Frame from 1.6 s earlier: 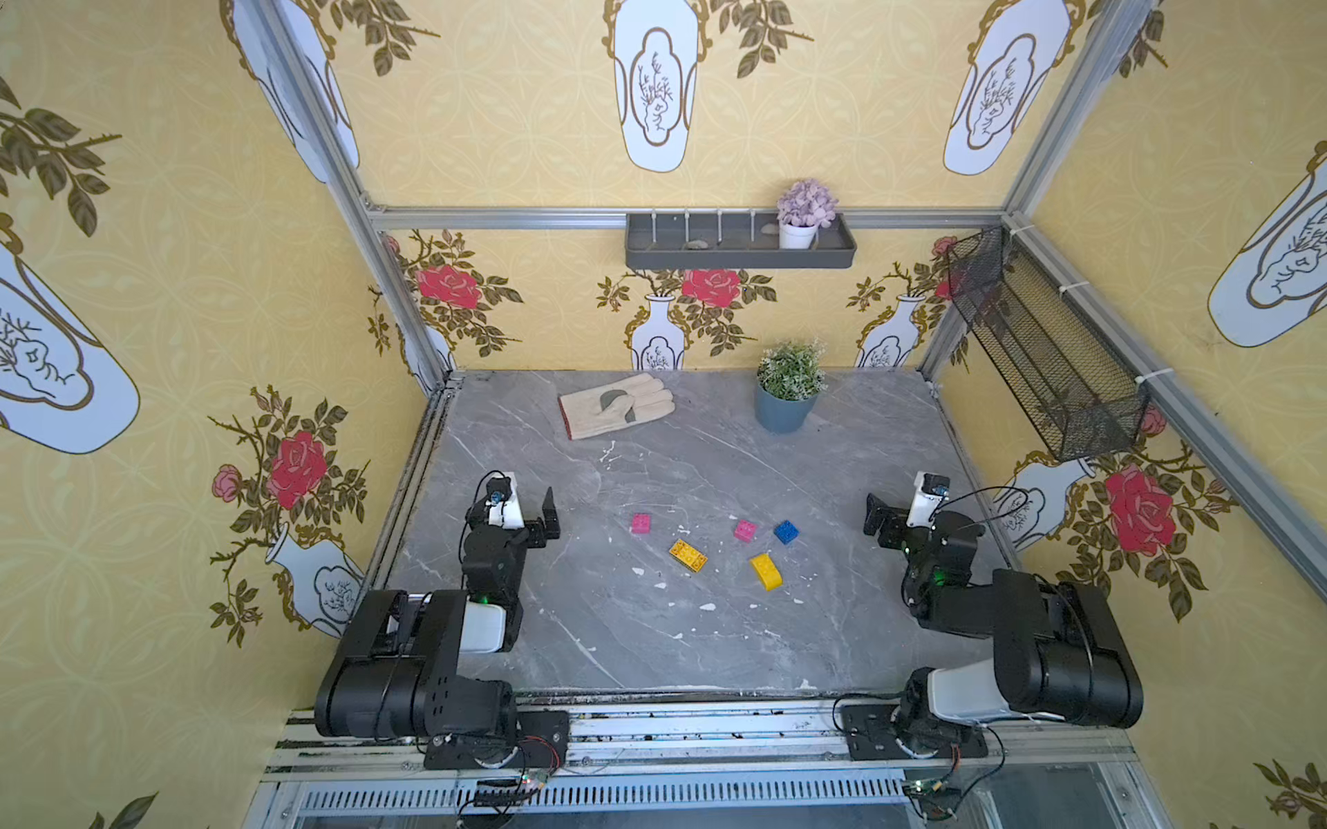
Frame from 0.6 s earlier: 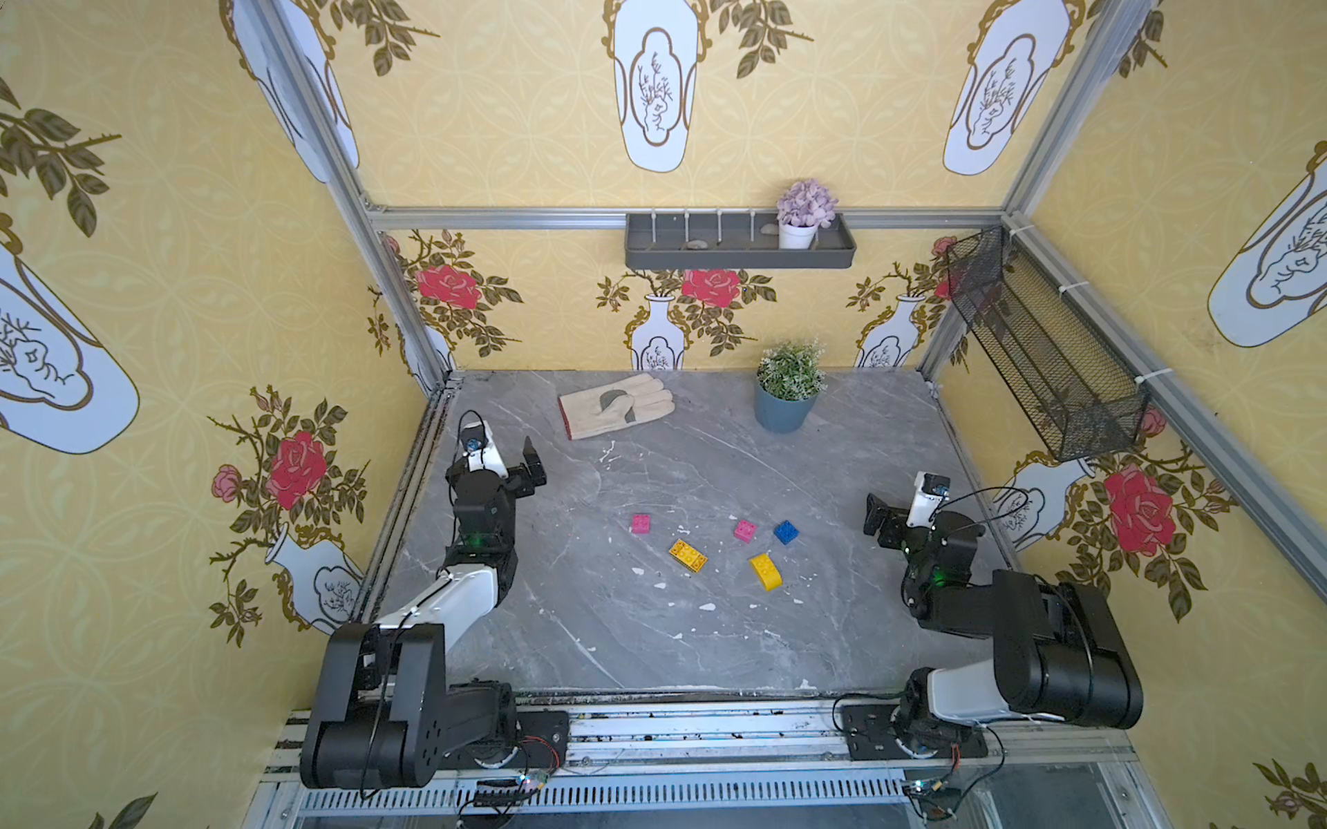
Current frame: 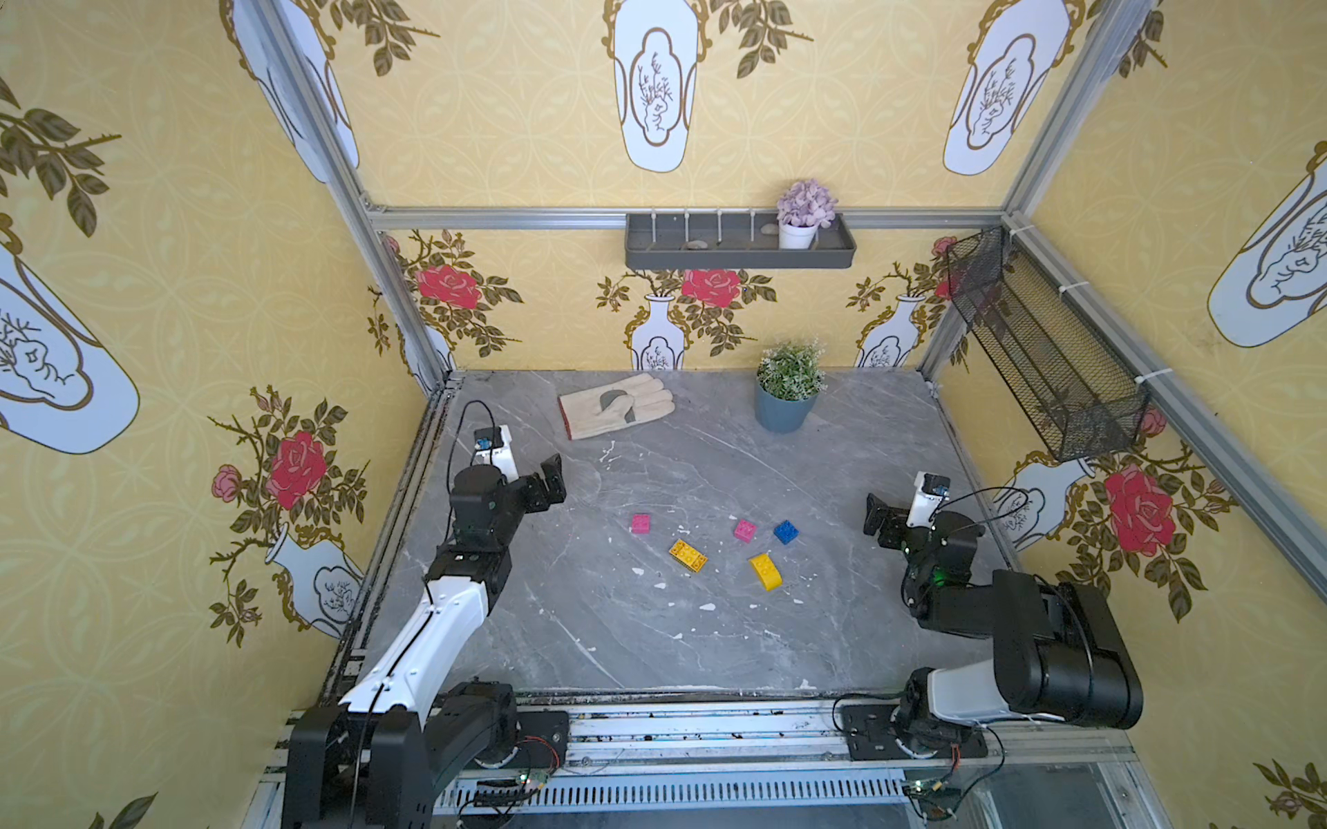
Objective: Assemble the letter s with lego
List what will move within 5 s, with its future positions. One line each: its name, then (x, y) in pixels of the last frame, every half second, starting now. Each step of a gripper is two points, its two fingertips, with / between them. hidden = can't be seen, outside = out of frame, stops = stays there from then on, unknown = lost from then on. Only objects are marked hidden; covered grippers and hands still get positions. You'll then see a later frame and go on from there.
robot's left gripper: (506, 465)/(558, 457) (500, 488)/(554, 485) (494, 495)/(549, 493) (490, 479)/(546, 477) (511, 451)/(564, 452) (577, 453)/(625, 471) (599, 481)/(641, 505) (593, 483)/(637, 505) stops
robot's right gripper: (871, 496)/(918, 504) (871, 496)/(919, 504) (842, 459)/(885, 474) (861, 494)/(907, 500) (838, 401)/(876, 411) (751, 447)/(793, 452) (730, 511)/(769, 505) (735, 531)/(764, 522) (736, 538)/(765, 529) (728, 528)/(756, 519) (728, 535)/(750, 527)

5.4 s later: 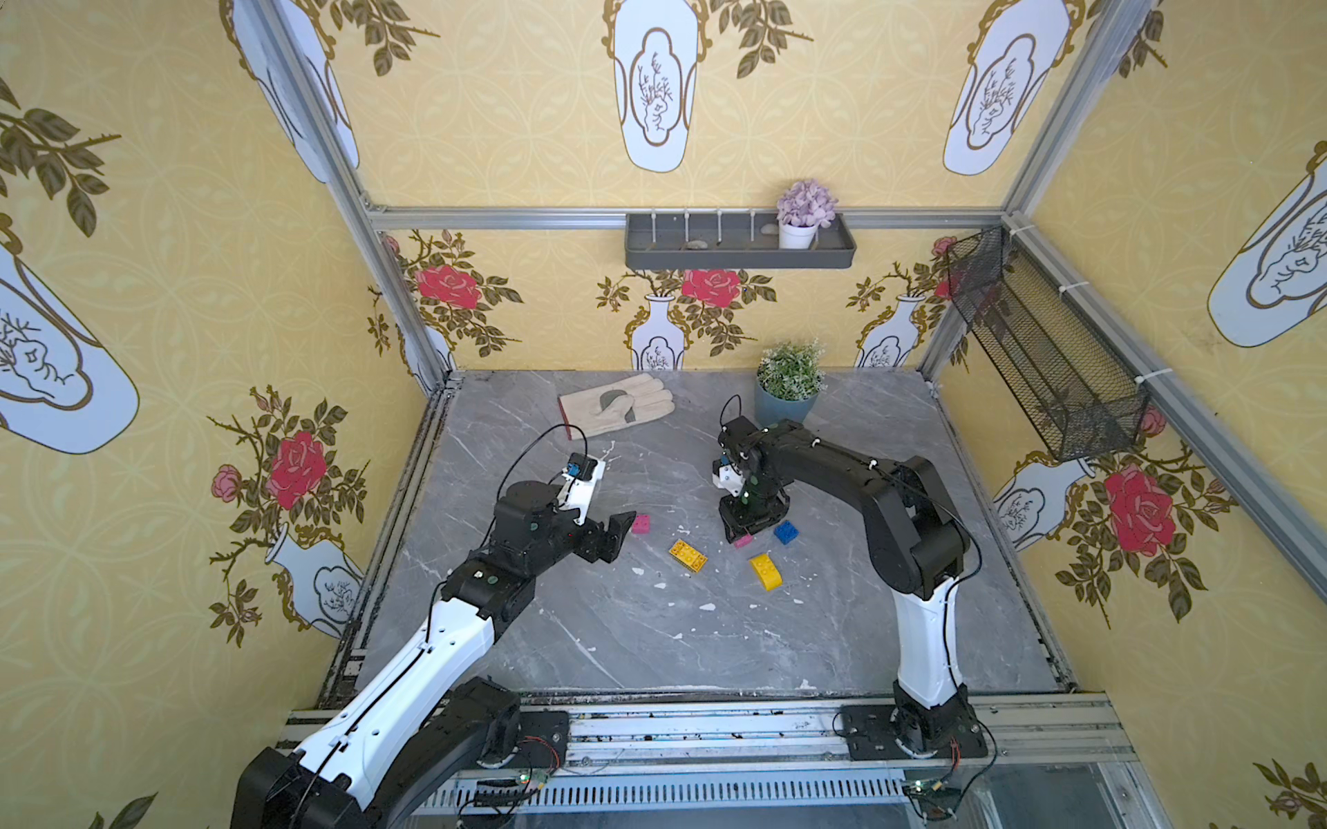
small pink lego brick: (742, 537) (742, 537) (726, 536) (710, 535) (695, 535) (693, 552) stops
robot's right gripper: (729, 540)/(750, 532) (734, 537)/(751, 529) (734, 539)/(751, 532) (733, 529)/(747, 523) (692, 539)/(704, 530) (689, 558)/(699, 547) (693, 557)/(703, 546) (692, 564)/(702, 553) stops

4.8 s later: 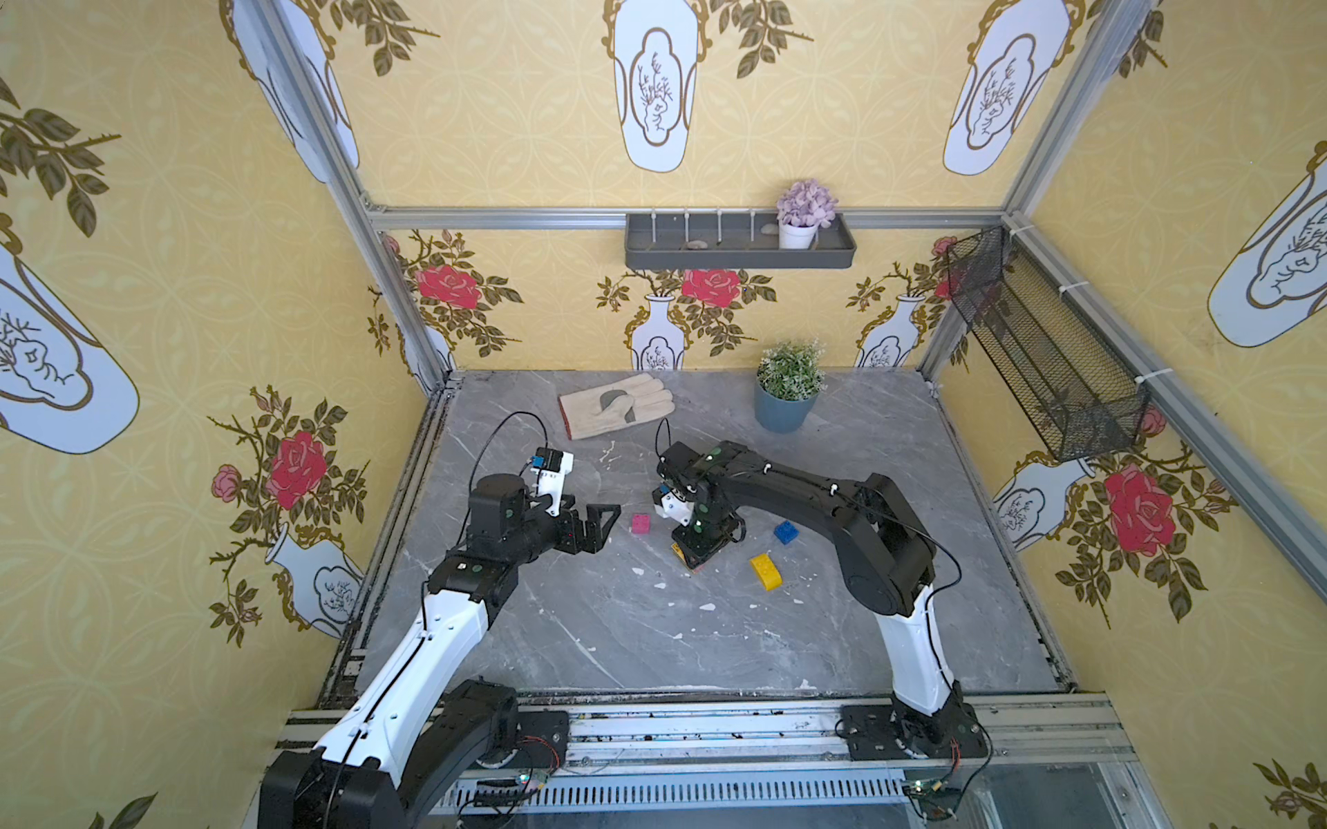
small pink lego brick: (695, 560) (689, 549) (699, 551) (716, 567) (721, 574) (715, 562) stops
long yellow lego brick: (688, 555) (682, 545) (693, 547) (708, 562) (713, 570) (707, 558) stops
small blue lego brick: (786, 531) (786, 531) (786, 531) (786, 531) (786, 531) (786, 531) (786, 531) (786, 531) (786, 531) (783, 532) (754, 520)
robot's right gripper: (695, 568)/(706, 559) (688, 557)/(699, 548) (693, 551)/(704, 542) (718, 580)/(730, 571) (720, 587)/(732, 578) (704, 566)/(725, 551) (727, 537)/(762, 523) (770, 535)/(809, 529) (769, 531)/(800, 525) (769, 540)/(792, 534) (771, 533)/(785, 530)

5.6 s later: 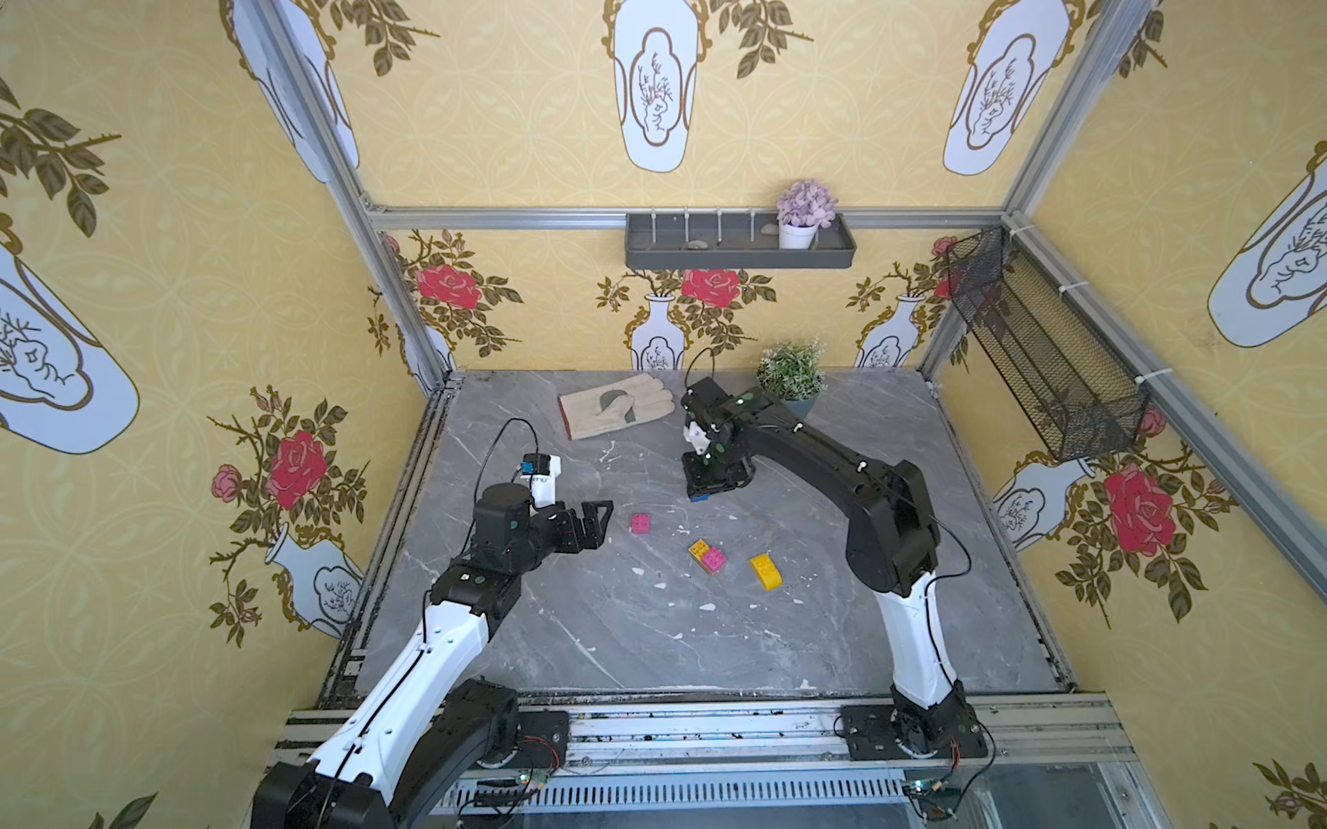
small blue lego brick: (699, 493) (672, 501) (665, 508) (659, 515) (681, 509) (711, 501) (707, 496) (702, 495) stops
small pink lego brick: (641, 522) (642, 524) (643, 526) (644, 528) (670, 521) (701, 512) stops
robot's left gripper: (565, 504)/(611, 504) (536, 508)/(586, 500) (537, 511)/(587, 503) (539, 513)/(589, 505) (541, 514)/(590, 507) (568, 519)/(611, 514) (637, 514)/(675, 513) (653, 512)/(689, 512) (640, 501)/(677, 501) (601, 512)/(641, 510) (596, 513)/(637, 512)
robot's right gripper: (692, 493)/(707, 491) (647, 508)/(661, 508) (640, 514)/(654, 515) (643, 516)/(658, 517) (720, 504)/(735, 503) (717, 498)/(732, 497) (700, 497)/(714, 496) stops

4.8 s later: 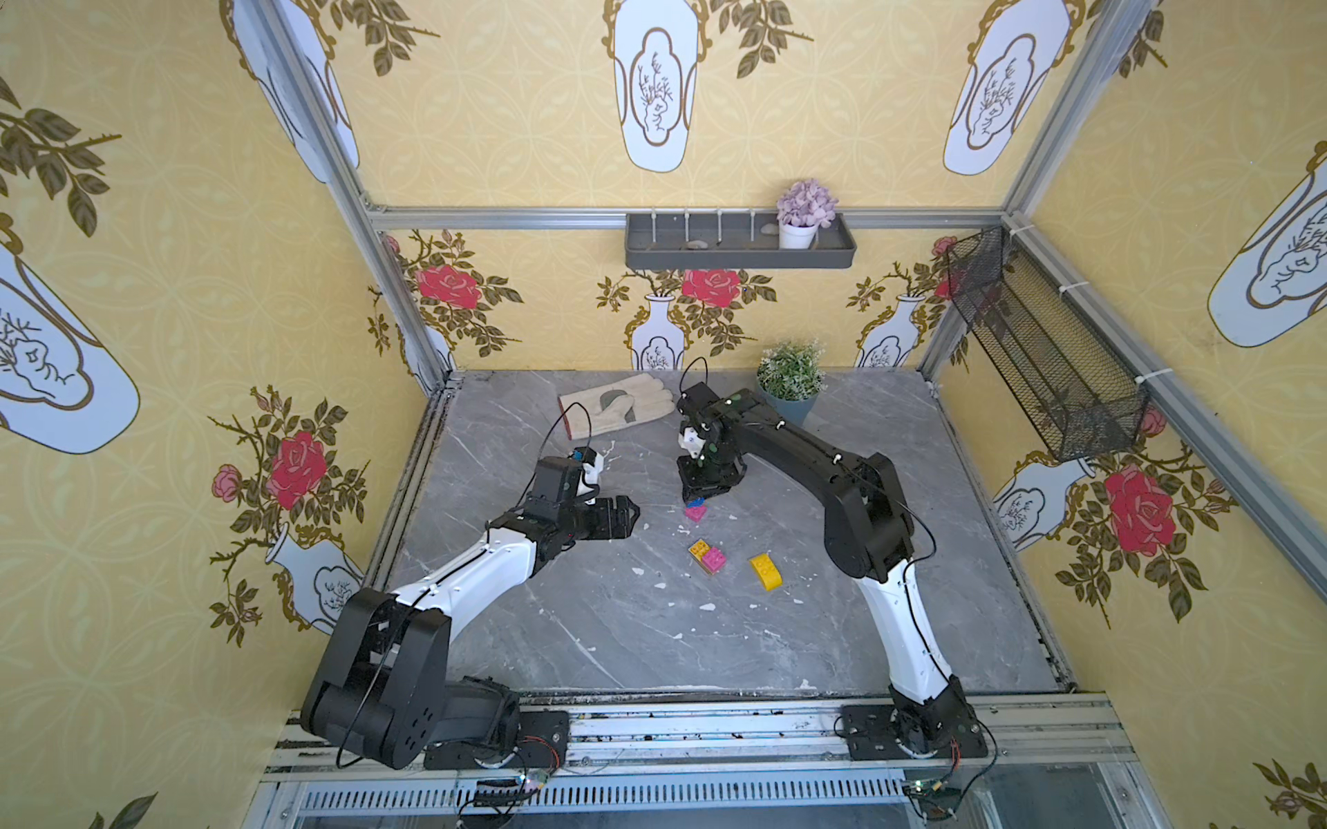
robot's right gripper: (688, 498)/(701, 496) (693, 494)/(706, 490) (690, 497)/(700, 489) (686, 502)/(696, 493) (687, 507)/(697, 498) (699, 509)/(710, 502) (707, 513)/(718, 508) (704, 519)/(716, 512) (704, 523)/(716, 515) (706, 527)/(717, 520) (705, 526)/(728, 513)

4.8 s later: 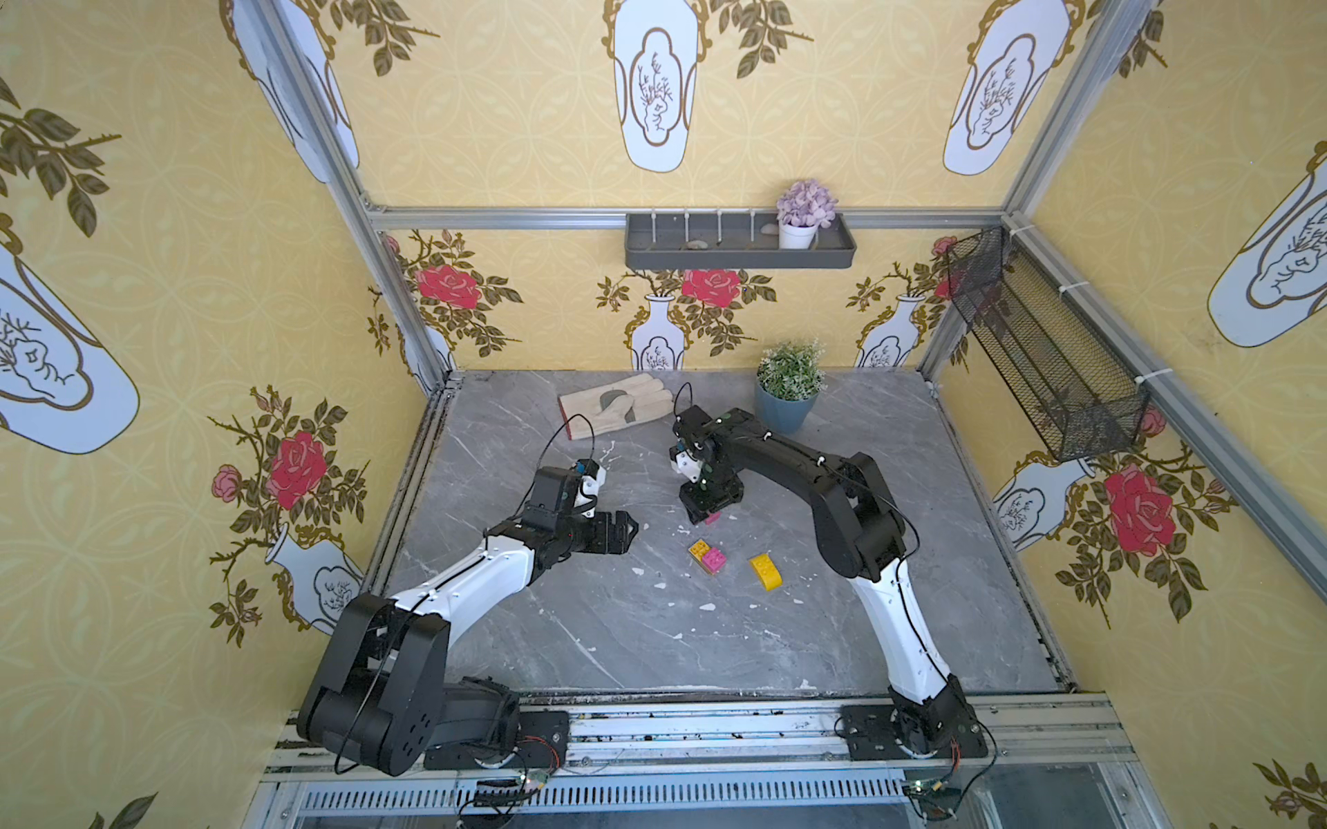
small blue lego brick: hidden (684, 475) (684, 475) (689, 471) (698, 462) (690, 455) (676, 460) (672, 457) hidden hidden (680, 504)
robot's left gripper: (595, 525)/(636, 528) (593, 522)/(635, 524) (593, 525)/(635, 527) (591, 528)/(633, 529) (606, 513)/(646, 521) (656, 447)/(690, 480) (670, 451)/(690, 472) (675, 456)/(686, 468) (662, 484)/(675, 488) (669, 509)/(684, 513) (642, 492)/(669, 497)
robot's right gripper: (699, 528)/(719, 516) (711, 508)/(738, 498) (683, 487)/(710, 475) (680, 477)/(696, 468) (703, 446)/(713, 449) (677, 449)/(681, 459) (663, 450)/(666, 461) (659, 450)/(665, 469) (733, 415)/(756, 431) (734, 452)/(765, 460) (712, 458)/(743, 461)

